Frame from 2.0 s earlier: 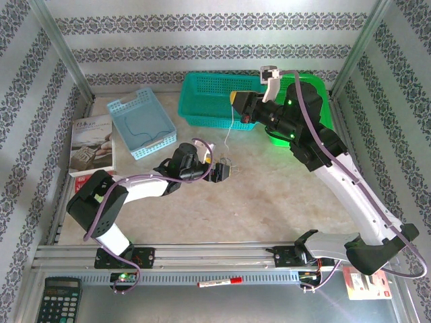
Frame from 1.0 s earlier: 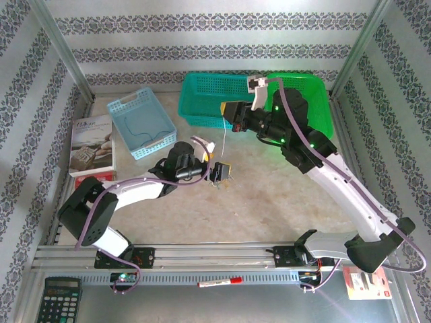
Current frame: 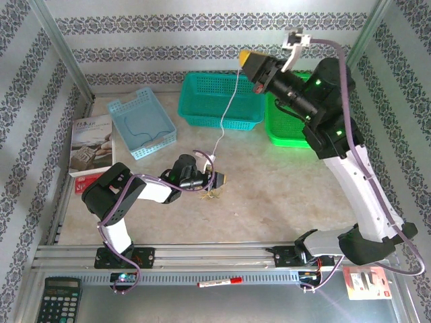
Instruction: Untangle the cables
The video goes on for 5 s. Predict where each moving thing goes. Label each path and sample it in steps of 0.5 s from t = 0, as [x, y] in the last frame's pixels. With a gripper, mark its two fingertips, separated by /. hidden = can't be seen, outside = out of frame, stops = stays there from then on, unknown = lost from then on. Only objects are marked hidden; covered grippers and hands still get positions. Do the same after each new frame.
white cable: [222, 133] [252, 93] [221, 86] [219, 87] [217, 87] [226, 104] stops
robot's left gripper: [219, 173]/[226, 177] [218, 176]/[224, 179] [218, 163]/[231, 170] [211, 152]/[227, 159] [192, 141]/[212, 145] [188, 145]/[209, 148] [189, 147]/[209, 148] [190, 157]/[210, 155] [191, 159]/[210, 156] stops
robot's right gripper: [241, 54]/[241, 54] [270, 11]/[270, 11] [264, 7]/[264, 7] outside [238, 33]/[238, 33] [220, 81]/[228, 84] [219, 77]/[230, 78] [226, 159]/[236, 158] [224, 181]/[233, 179] [224, 179]/[229, 177] [227, 173]/[227, 173]

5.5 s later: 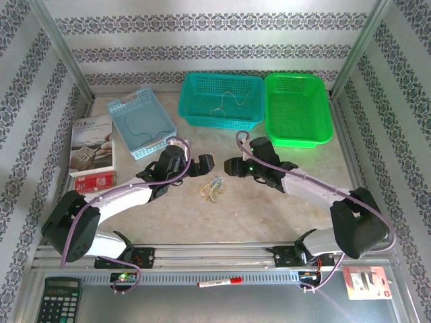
yellow cable: [211, 190] [211, 190] [213, 190] [213, 190] [213, 190] [213, 190] [213, 190] [215, 187] [217, 184] [219, 181] [220, 180]
robot's left gripper: [192, 162]/[212, 160] [189, 160]/[208, 157] [188, 161]/[208, 158] [189, 162]/[209, 158] [206, 160]/[220, 161] [216, 169]/[226, 171] [219, 173]/[222, 174] [222, 170]/[222, 170] [224, 165]/[224, 165] stops
robot's right gripper: [225, 166]/[233, 165] [218, 173]/[222, 173] [227, 183]/[232, 182] [228, 162]/[239, 164] [238, 166]/[248, 169] [250, 163]/[260, 167] [250, 164]/[260, 168] [249, 165]/[258, 169] [243, 154]/[251, 159] [233, 150]/[239, 155] [230, 149]/[234, 153]

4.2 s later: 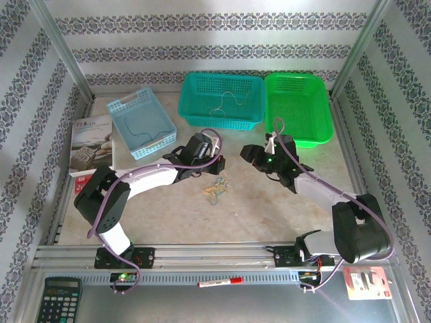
yellow cable: [218, 182] [220, 180] [220, 180] [220, 180] [222, 177] [225, 163] [226, 152] [227, 149] [229, 142] [241, 121] [263, 112]
robot's left gripper: [224, 164]/[224, 164] [225, 162]/[225, 162] [225, 161]/[225, 161] [225, 162]/[225, 162] [222, 162]/[228, 163] [209, 158]/[226, 162] [221, 158]/[236, 163] [223, 155]/[237, 160] [227, 153]/[239, 157] [234, 157]/[235, 157] [233, 159]/[234, 159]
robot's right gripper: [240, 152]/[247, 157] [230, 150]/[236, 155] [229, 147]/[233, 151] [227, 148]/[230, 151] [227, 148]/[227, 148] [229, 135]/[229, 135] [230, 124]/[230, 124] [229, 120]/[229, 120] [231, 111]/[231, 111] [243, 99]/[244, 99] [276, 78]/[276, 78]

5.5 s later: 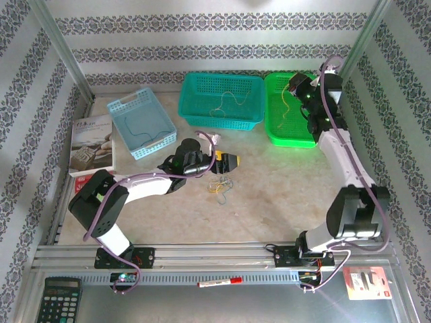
white cable: [221, 183] [221, 183] [221, 183] [221, 183] [221, 183] [221, 183] [221, 183] [221, 183] [221, 183] [224, 175] [228, 165]
robot's left gripper: [227, 155]/[239, 159] [223, 154]/[238, 158] [218, 153]/[235, 157] [213, 155]/[232, 158] [202, 154]/[221, 152] [191, 151]/[211, 147] [198, 161]/[217, 157] stops
robot's right gripper: [295, 77]/[295, 77] [300, 78]/[302, 81] [293, 75]/[300, 82] [262, 115]/[270, 119] [241, 160]/[249, 162] [233, 172]/[242, 172] [234, 173]/[244, 173] [234, 165]/[241, 165] [235, 166]/[238, 166] [235, 160]/[235, 160] [240, 148]/[240, 148]

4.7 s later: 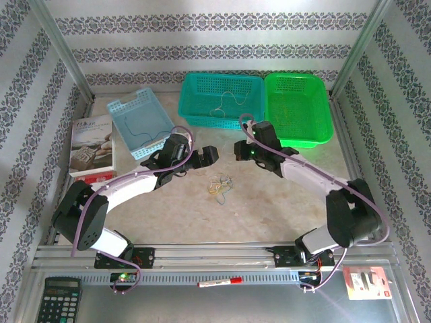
white cable: [226, 170] [230, 162] [229, 162] [229, 162] [229, 162] [229, 162] [229, 162] [228, 162] [227, 160] [226, 158] [226, 156]
robot's left gripper: [198, 158]/[216, 154] [202, 158]/[218, 154] [216, 150]/[224, 149] [221, 152]/[226, 151] [225, 154]/[229, 153] [228, 153]/[228, 153] [228, 153]/[228, 153] [228, 151]/[228, 151] [228, 140]/[228, 140] stops
robot's right gripper: [236, 148]/[236, 148] [242, 147]/[242, 147] [241, 147]/[241, 147] [240, 147]/[240, 147] [239, 148]/[239, 148] [239, 148]/[239, 148] [240, 149]/[240, 149] [238, 148]/[245, 149] [238, 158]/[250, 158] [228, 164]/[239, 162] [231, 164]/[233, 164]

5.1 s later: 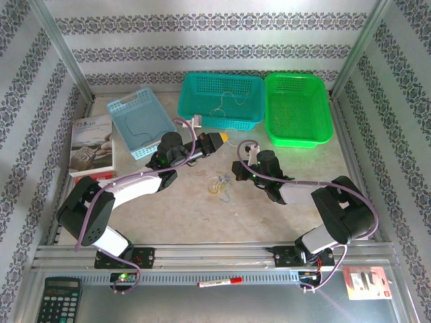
white cable: [226, 155] [229, 143] [229, 136] [226, 140] [223, 144] [220, 148] [220, 148] [220, 145] [222, 139] stops
robot's left gripper: [227, 137]/[227, 137] [229, 120]/[229, 120] [229, 110]/[229, 110] [224, 121]/[224, 121] [215, 123]/[215, 123] [215, 121]/[215, 121] [216, 121]/[216, 121] [217, 123]/[217, 121] [210, 138]/[215, 134] [203, 156]/[216, 157] [209, 161]/[224, 164]
robot's right gripper: [232, 164]/[232, 164] [236, 166]/[236, 166] [235, 169]/[237, 169] [243, 155]/[252, 155] [246, 134]/[255, 135] [234, 120]/[242, 125] [226, 119]/[230, 122] [227, 111]/[227, 111] [234, 84]/[234, 84] [235, 76]/[235, 76] [236, 71]/[236, 71]

